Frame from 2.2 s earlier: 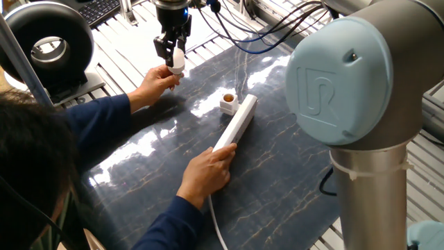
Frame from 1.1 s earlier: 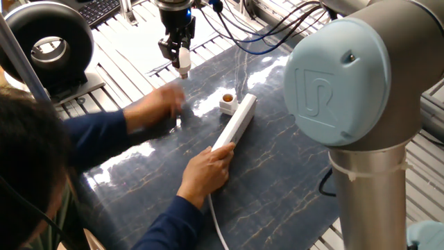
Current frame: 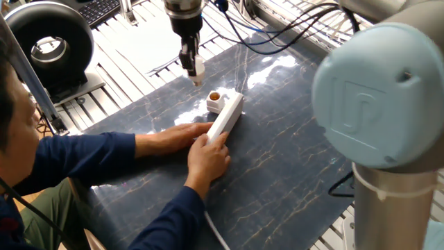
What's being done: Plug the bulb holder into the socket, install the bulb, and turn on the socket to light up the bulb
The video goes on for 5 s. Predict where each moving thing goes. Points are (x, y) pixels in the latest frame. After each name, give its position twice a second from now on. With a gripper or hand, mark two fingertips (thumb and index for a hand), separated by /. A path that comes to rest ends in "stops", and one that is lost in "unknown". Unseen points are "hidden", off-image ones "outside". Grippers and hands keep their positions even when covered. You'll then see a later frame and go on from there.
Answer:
white light bulb: (196, 70) (206, 76) (208, 78) (208, 80) (208, 81) (206, 83) (202, 82) (203, 81) stops
hand on the left: (206, 129)/(214, 124) (199, 129)/(210, 123) (201, 124)/(207, 111) (206, 115)/(204, 92) (206, 115)/(205, 93) (206, 110)/(205, 94) stops
gripper: (194, 69)/(194, 68) (204, 76)/(204, 76) (210, 76)/(209, 76) (209, 79)/(209, 79) (209, 81)/(209, 80) (206, 83)/(205, 83) (204, 82)/(203, 82) (206, 81)/(206, 81) stops

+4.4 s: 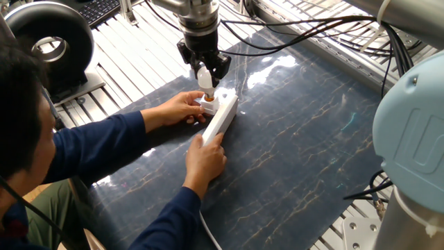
gripper: (208, 81)/(207, 81) (208, 81)/(207, 81) (207, 81)/(207, 81) (206, 83)/(206, 83) (206, 86)/(205, 85) (206, 87)/(206, 87) (207, 88)/(206, 88) (207, 88)/(207, 88) (208, 89)/(207, 89) stops

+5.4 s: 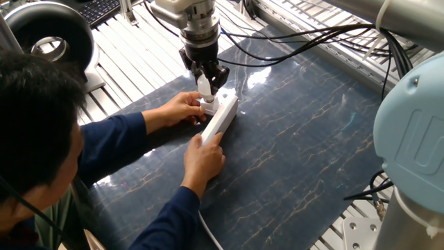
white light bulb: (205, 88) (206, 89) (206, 90) (207, 91) (207, 91) (208, 93) (210, 94) (210, 95) (211, 97) stops
white bulb holder: (210, 106) (210, 106) (210, 106) (210, 107) (211, 108) (211, 109) (213, 110) (213, 112) (214, 114) (214, 116) (214, 118)
white power strip: (214, 128) (214, 128) (214, 129) (214, 129) (214, 130) (214, 131) (215, 132) (215, 134) (214, 137) (214, 141) (213, 144)
hand on the left: (205, 112)/(201, 95) (205, 112)/(201, 96) (205, 113)/(201, 96) (205, 113)/(202, 97) (205, 113)/(203, 97) (206, 114)/(203, 98) (207, 116)/(204, 99) (208, 117)/(204, 100) (208, 119)/(205, 102) stops
hand on the right: (198, 134)/(221, 133) (197, 135)/(220, 134) (196, 136)/(220, 134) (197, 136)/(221, 135) (197, 136)/(221, 135) (197, 137)/(222, 136) (198, 139)/(223, 138) (197, 139)/(222, 138) (196, 142)/(223, 140) (195, 146)/(228, 136) (194, 147)/(229, 136)
gripper: (209, 93)/(209, 93) (211, 96)/(210, 95) (212, 97)/(211, 97) (212, 98)/(211, 98) (212, 99)/(212, 98) (212, 100)/(212, 100) (212, 102)/(212, 101) (212, 103)/(212, 102) (211, 105)/(211, 104) (211, 107)/(211, 106) (209, 109)/(209, 109)

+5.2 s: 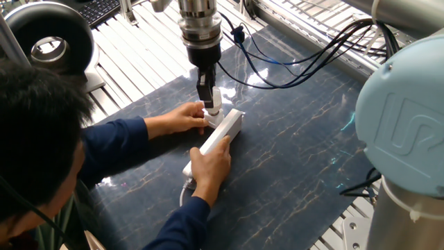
gripper: (209, 109)/(209, 109) (206, 110)/(206, 110) (206, 108)/(211, 100) (204, 104)/(211, 89) (206, 99)/(210, 80) (204, 99)/(209, 80) (202, 98)/(201, 79) (196, 96)/(186, 76) (193, 88)/(180, 73) (193, 84)/(176, 70) (202, 81)/(187, 70)

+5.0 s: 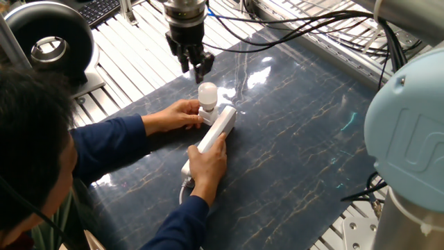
gripper: (200, 81)/(186, 71) (213, 79)/(192, 66) (212, 83)/(193, 72) (212, 89)/(192, 78) (213, 92)/(194, 82) (214, 95)/(195, 85) (213, 98)/(195, 88) (212, 100)/(195, 90) (212, 101)/(195, 92) (203, 97)/(203, 97) (204, 98)/(204, 97)

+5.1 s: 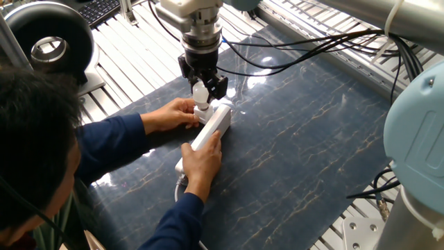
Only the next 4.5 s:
gripper: (204, 98)/(204, 98) (204, 99)/(204, 99) (203, 100)/(203, 100) (203, 101)/(203, 101) (203, 102)/(203, 102) (203, 102)/(203, 102) (203, 104)/(203, 103) (203, 105)/(203, 105) stops

